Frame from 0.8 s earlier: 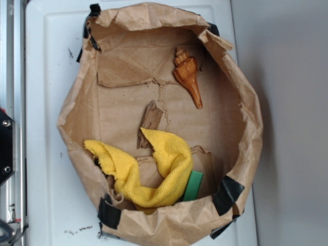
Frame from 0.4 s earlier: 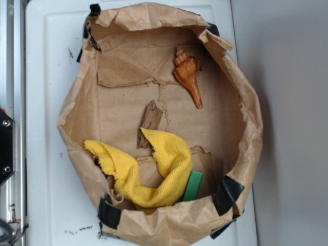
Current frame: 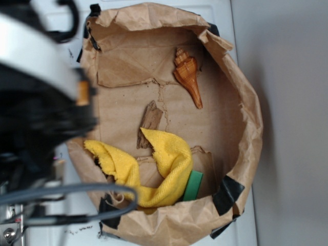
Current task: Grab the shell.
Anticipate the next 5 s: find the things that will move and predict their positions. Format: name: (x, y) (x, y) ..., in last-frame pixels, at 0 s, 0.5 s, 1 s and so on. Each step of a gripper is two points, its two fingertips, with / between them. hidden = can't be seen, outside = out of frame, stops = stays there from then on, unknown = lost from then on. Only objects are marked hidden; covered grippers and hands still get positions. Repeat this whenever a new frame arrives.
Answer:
orange-brown spiral shell: (188, 75) hidden hidden hidden hidden (188, 75) (188, 75) hidden hidden hidden (176, 73)
black robot gripper: outside outside (174, 137)/(218, 97) (171, 127)/(210, 91) (164, 119)/(202, 87) (169, 90)/(205, 61) (171, 89)/(204, 62) (176, 101)/(206, 74) (178, 111)/(207, 85) (172, 100)/(204, 75) (164, 85)/(200, 61)

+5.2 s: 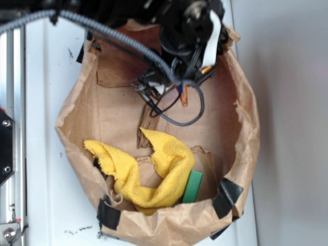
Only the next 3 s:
orange-brown spiral shell: (176, 73) (178, 74) (180, 76) (183, 77) (186, 82) (158, 102) (176, 132)
black robot gripper: (161, 79)/(199, 55) (163, 80)/(198, 57) (166, 83)/(199, 61) (169, 86)/(200, 65) (177, 86)/(195, 74) (146, 103)/(169, 89) (161, 133)/(190, 117)

